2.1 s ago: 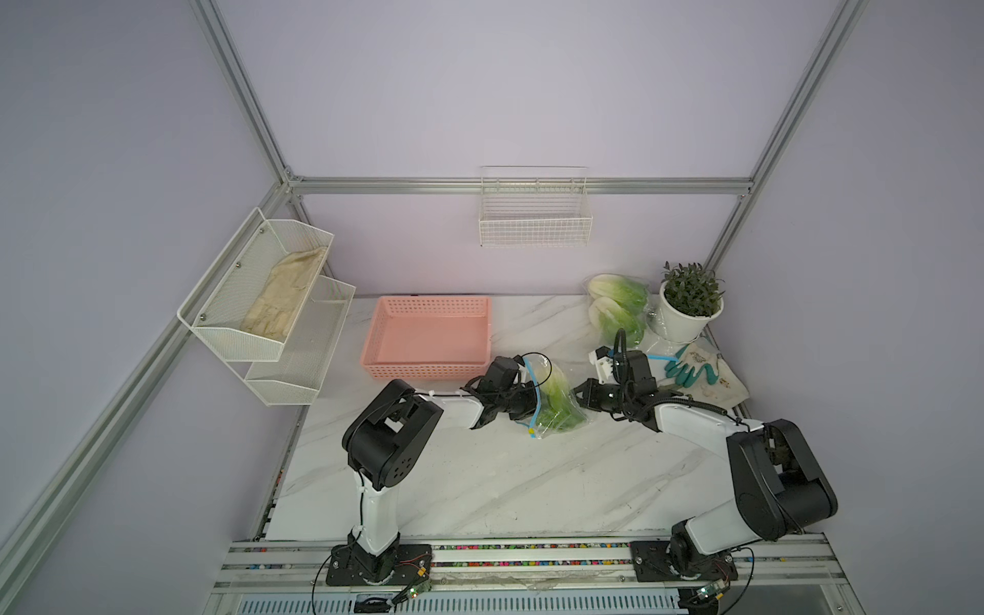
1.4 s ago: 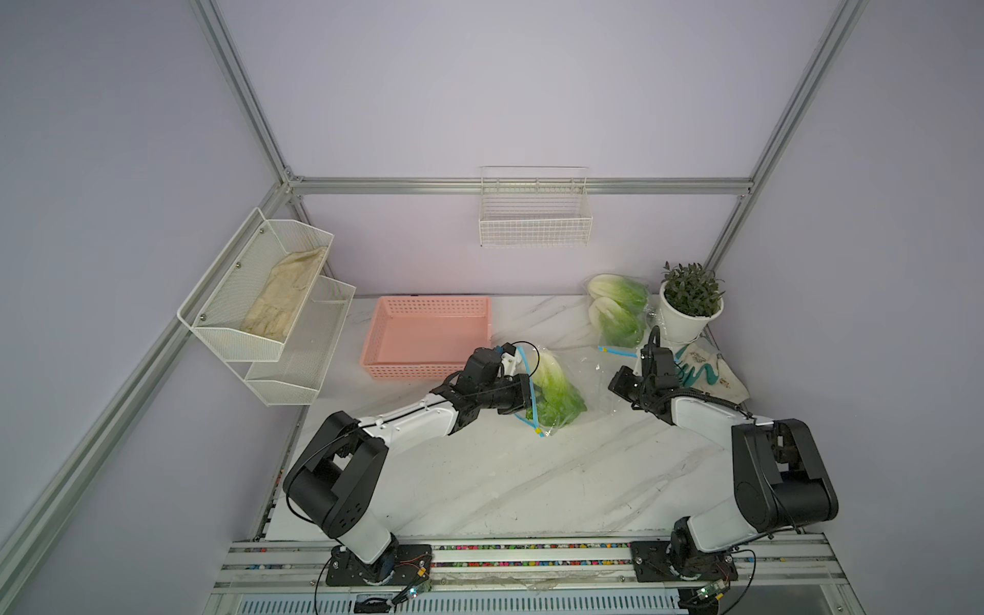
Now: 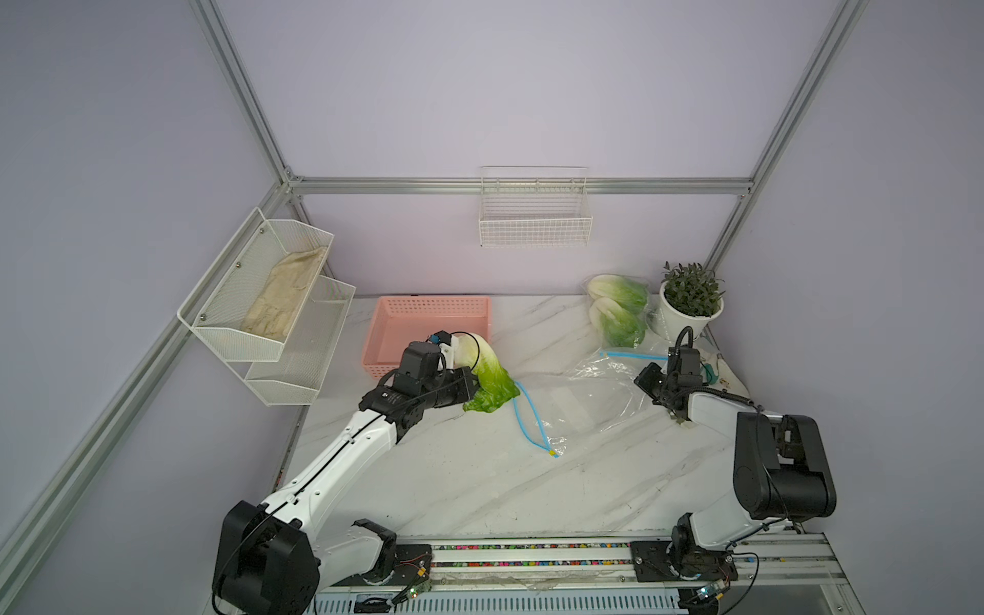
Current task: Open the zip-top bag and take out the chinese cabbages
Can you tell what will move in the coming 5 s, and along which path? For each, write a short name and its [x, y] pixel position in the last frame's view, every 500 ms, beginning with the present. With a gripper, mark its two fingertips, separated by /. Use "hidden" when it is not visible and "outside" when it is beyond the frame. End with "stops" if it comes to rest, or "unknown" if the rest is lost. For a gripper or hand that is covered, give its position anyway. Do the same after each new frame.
chinese cabbage: [484, 374] [435, 326] [406, 337] [395, 343] [394, 344] [394, 344] hidden [391, 343] stops
clear zip-top bag with blue zipper: [577, 406] [572, 411] [571, 414] [570, 415] [568, 416] [559, 412] [535, 382] [534, 378] [532, 370] [531, 351] [532, 337]
robot's left gripper: [479, 382]/[481, 382] [430, 333]/[432, 332] [400, 331]/[402, 331] [381, 341]/[395, 345] [371, 337]/[403, 345] [378, 316]/[418, 318] [409, 347]/[450, 347] [453, 346]/[492, 355] [460, 354]/[498, 364] stops
robot's right gripper: [643, 377]/[644, 378] [641, 371]/[642, 372] [639, 369]/[640, 369] [637, 369]/[638, 370] [636, 369]/[637, 370] [621, 359]/[622, 360] [573, 317]/[581, 319] [596, 331]/[618, 341] [549, 374]/[564, 385] [544, 344]/[544, 344] [548, 324]/[564, 331]

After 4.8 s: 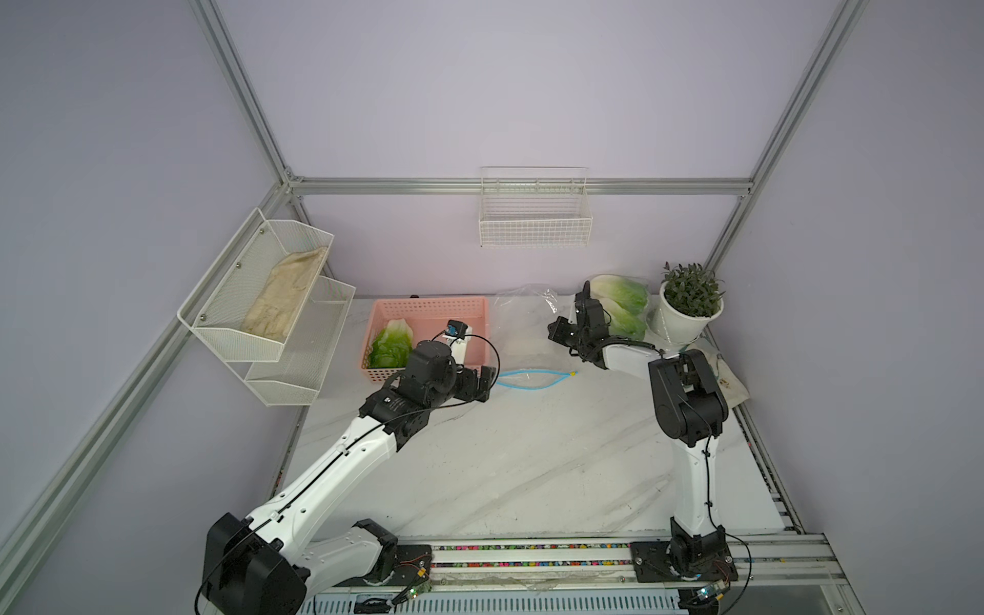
clear zip-top bag with blue zipper: [623, 315] [623, 315] [623, 315] [623, 314] [623, 324] [628, 348] [630, 361] stops
chinese cabbage: [617, 323] [617, 323] [617, 323] [617, 320] [618, 328] [622, 352] [626, 364] [624, 366] [624, 368] [627, 372] [624, 364]
chinese cabbage: [620, 294] [620, 294] [620, 294] [620, 294] [618, 311] [624, 341] [629, 354] stops
robot's left gripper: [456, 360]/[495, 371] [477, 364]/[513, 380] [501, 373]/[534, 399] [504, 373]/[535, 402] [513, 367]/[542, 399] [556, 346]/[573, 385] [600, 333]/[606, 367] [621, 352]/[622, 370] [621, 358]/[622, 361] [618, 350]/[621, 360] [607, 329]/[623, 369]
robot's right gripper: [546, 326]/[548, 327] [607, 335]/[621, 349] [614, 348]/[620, 365] [613, 345]/[614, 346] [627, 332]/[627, 332] [638, 343]/[639, 344] [634, 350]/[635, 351] [631, 352]/[632, 353] [637, 342]/[648, 359] [639, 343]/[650, 362] [640, 339]/[645, 349]

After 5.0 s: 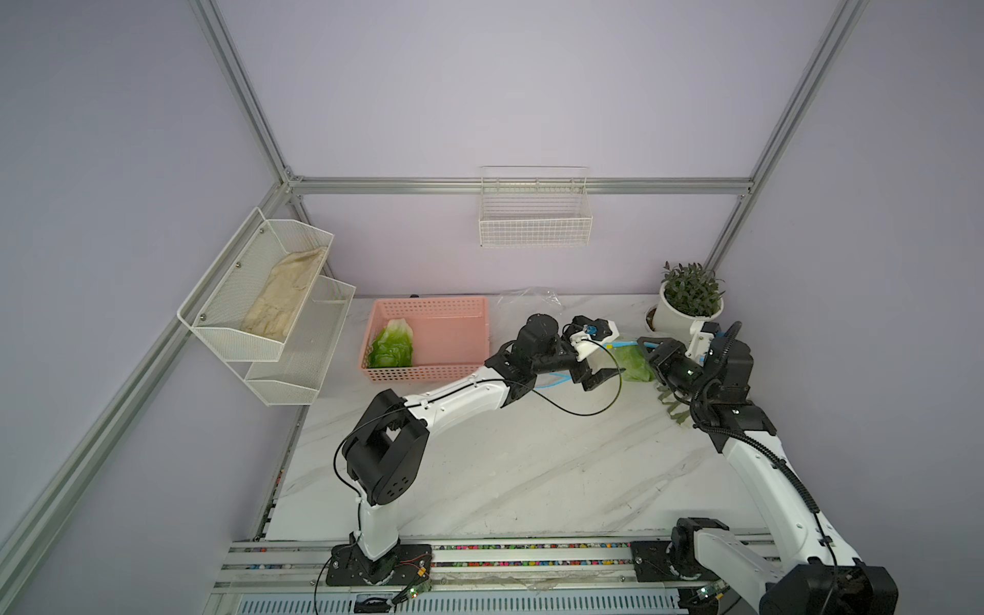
clear zip-top bag with blue zipper: [627, 361] [627, 358] [627, 358] [630, 360] [624, 372] [609, 384] [580, 392] [561, 395] stops
chinese cabbage: [624, 364] [624, 361] [624, 361] [627, 364] [623, 372] [609, 382] [579, 391] [562, 394] stops
chinese cabbage: [627, 358] [627, 357] [627, 357] [629, 358] [615, 387] [595, 407] [568, 414] [555, 417] stops
robot's left gripper: [608, 329]/[624, 368] [593, 321]/[603, 349] [605, 333]/[609, 350] [616, 341]/[616, 342] [620, 349]/[621, 350] [595, 360]/[595, 361] [551, 359]/[552, 360] [528, 363]/[528, 363] [525, 361]/[526, 362] [526, 363]/[527, 363] [521, 352]/[535, 375]
robot's right gripper: [639, 339]/[645, 350] [641, 337]/[647, 346] [641, 336]/[647, 346] [640, 335]/[647, 347] [659, 315]/[676, 329] [655, 309]/[677, 310] [603, 333]/[623, 313] [535, 361]/[552, 329] [538, 360]/[546, 344] [542, 351]/[551, 336] [548, 344]/[548, 343]

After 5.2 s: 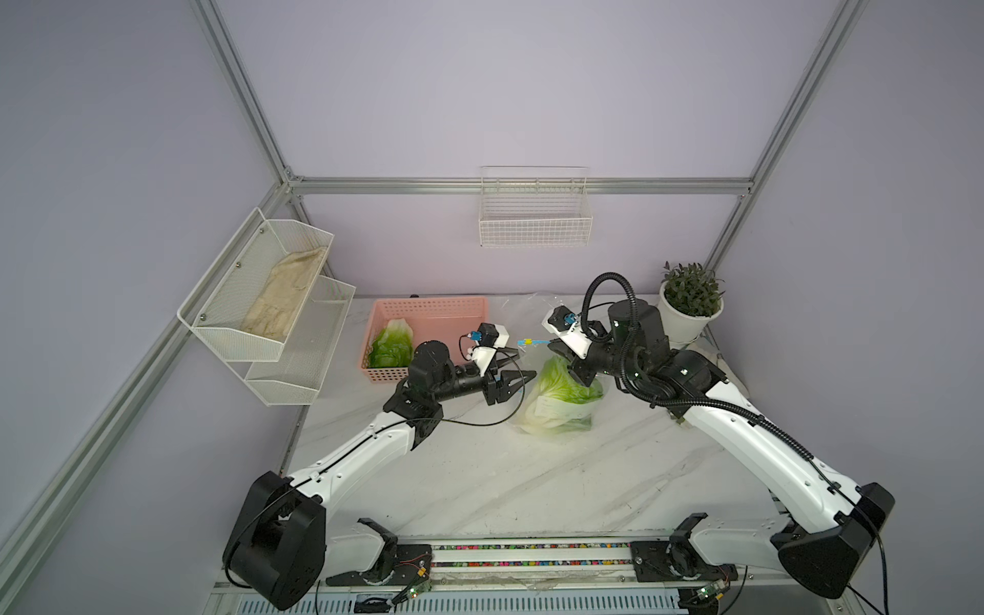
clear zip-top bag with blue zipper: [561, 389] [560, 390] [560, 392] [560, 392] [560, 392] [557, 392] [548, 389] [531, 385] [513, 376] [510, 366] [511, 366]
chinese cabbage: [564, 387] [563, 390] [561, 392] [562, 392] [563, 393] [560, 393] [551, 390] [535, 386] [516, 378] [506, 370] [506, 371]
chinese cabbage: [557, 415] [555, 415] [554, 415] [553, 416] [553, 416] [551, 416] [543, 415] [526, 412] [507, 406] [500, 398] [500, 398]
robot's left gripper: [524, 354]/[535, 373] [534, 350]/[538, 360] [536, 356]/[537, 357] [537, 357]/[537, 358] [534, 356]/[535, 357] [533, 354]/[533, 355] [523, 350]/[524, 351] [506, 347]/[506, 348] [482, 334]/[482, 335] [463, 324]/[464, 325] [465, 326]/[466, 326]
robot's right gripper: [548, 347]/[549, 345] [547, 351]/[548, 349] [548, 353]/[549, 351] [530, 356]/[535, 341] [520, 350]/[521, 347] [523, 349]/[524, 345] [525, 348]/[526, 345] [536, 347]/[537, 344] [552, 343]/[554, 341] [570, 343]/[571, 340] [575, 347]/[581, 338]

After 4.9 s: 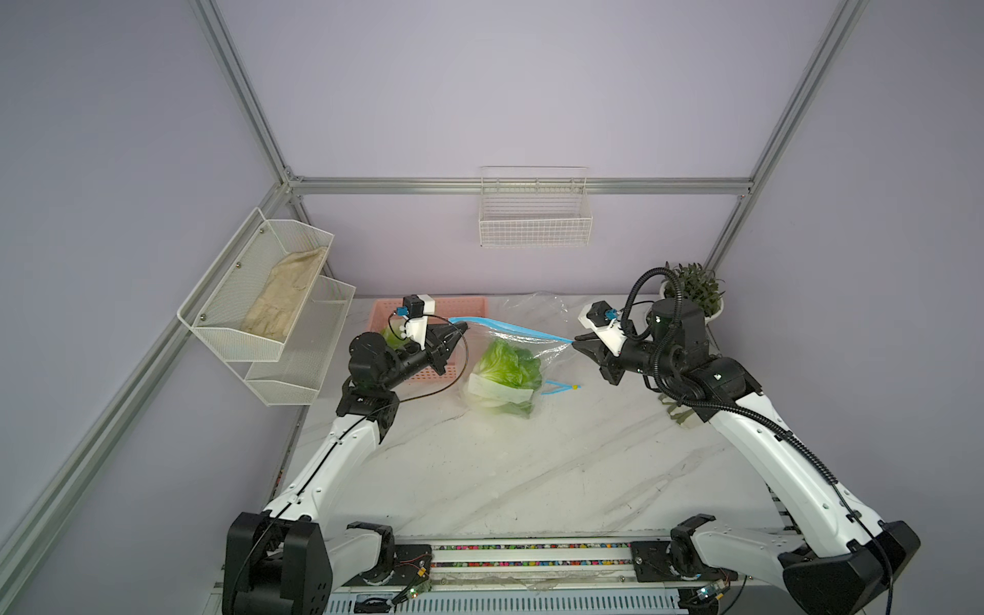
clear zip-top bag with blue zipper: [534, 343] [534, 343] [534, 343] [534, 343] [534, 343] [536, 341] [548, 332] [551, 325] [544, 323] stops
clear zip-top bag with blue zipper: [512, 364] [506, 372] [506, 372] [506, 372] [506, 374] [513, 373] [567, 365] [630, 361] [604, 384] [596, 389] [594, 387]
chinese cabbage: [507, 369] [501, 380] [501, 378] [501, 377] [501, 378] [510, 379] [569, 375] [632, 371] [594, 395] [584, 402] [584, 399]
chinese cabbage: [501, 397] [494, 401] [494, 401] [494, 402] [494, 403] [501, 401] [563, 389] [646, 376] [620, 395] stops
robot's left gripper: [464, 324]/[464, 325] [474, 333]/[474, 334] [474, 335]/[475, 336] [474, 336]/[475, 337] [474, 338]/[475, 339] [470, 332]/[478, 344] [471, 319]/[496, 352] [497, 338]/[523, 360] [529, 378]/[547, 381] [552, 377]/[563, 371] [549, 376]/[553, 373]
robot's right gripper: [575, 344]/[577, 340] [557, 345]/[569, 323] [518, 342]/[525, 325] [519, 338]/[527, 319] [516, 337]/[523, 322] [517, 335]/[517, 334] [593, 312]/[594, 312] [593, 323]/[594, 323] [566, 348]/[567, 348] [564, 356]/[565, 356] [578, 349]/[579, 349]

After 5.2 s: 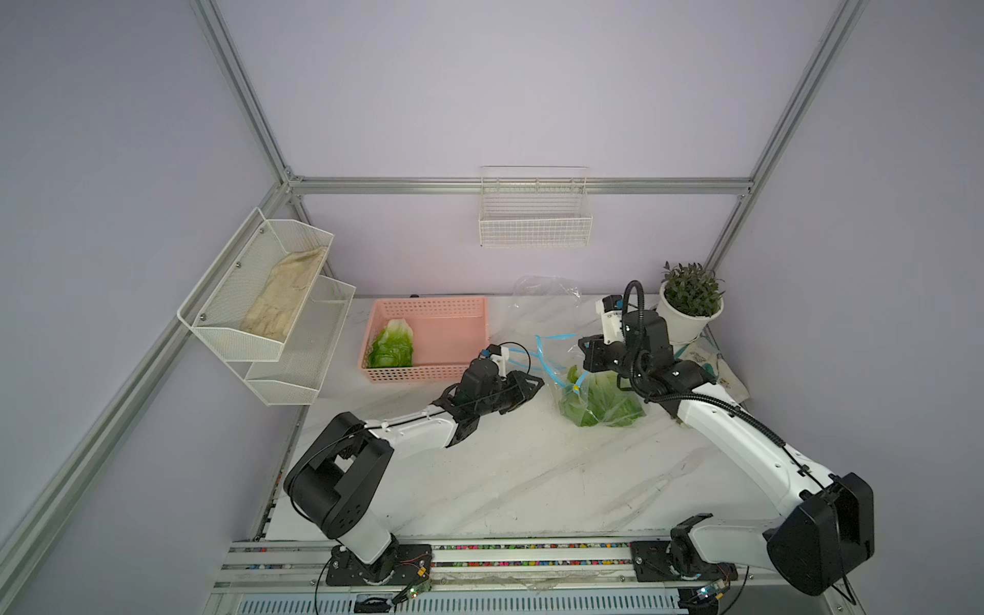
clear zip-top bag with blue zipper: [593, 386] [590, 392] [590, 395] [589, 398] stops
robot's left gripper: [536, 387]/[543, 382] [532, 391]/[537, 389] [556, 370]/[561, 367] [558, 375]/[570, 368] [554, 388]/[566, 381] [548, 408]/[560, 403] [549, 410]/[565, 405] [551, 408]/[568, 404] [556, 407]/[572, 403] stops
robot's right gripper: [579, 342]/[580, 342] [565, 354]/[566, 353] [558, 359]/[558, 358] [549, 364]/[549, 364] [560, 355]/[578, 347] [597, 385]/[615, 393] [588, 407]/[596, 411] [585, 407]/[590, 409] [572, 407]/[575, 409] [576, 402]/[581, 405] [619, 373]/[647, 388]

